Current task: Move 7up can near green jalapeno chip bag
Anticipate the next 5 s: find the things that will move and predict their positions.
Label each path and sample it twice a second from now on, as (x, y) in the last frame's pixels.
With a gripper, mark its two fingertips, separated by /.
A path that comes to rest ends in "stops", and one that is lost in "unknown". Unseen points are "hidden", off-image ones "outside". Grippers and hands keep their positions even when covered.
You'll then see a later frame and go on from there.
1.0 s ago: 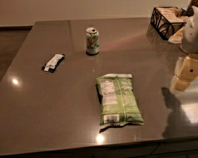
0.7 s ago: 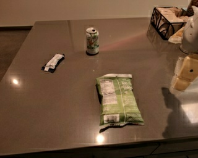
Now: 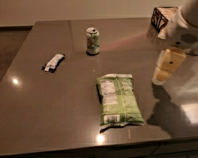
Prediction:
green and silver 7up can: (93, 41) (93, 41) (93, 41) (93, 41) (93, 41) (93, 41) (93, 41) (92, 41) (92, 41) (93, 43) (97, 48)
robot gripper with yellow fingers: (157, 83)/(159, 36) (133, 70)/(144, 32) (117, 63)/(132, 30) (104, 58)/(121, 29) (95, 54)/(113, 28) (88, 51)/(106, 27) (84, 48)/(100, 27) (82, 45)/(95, 30) (83, 42)/(90, 34) (84, 44)/(91, 36) (88, 50)/(95, 41)

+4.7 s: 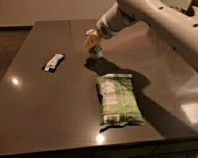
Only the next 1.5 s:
green and silver 7up can: (94, 44) (98, 51) (103, 56) (106, 59)
robot gripper with yellow fingers: (85, 46)/(92, 37) (89, 52)/(96, 43) (94, 58)/(101, 47) (97, 60)/(104, 50)

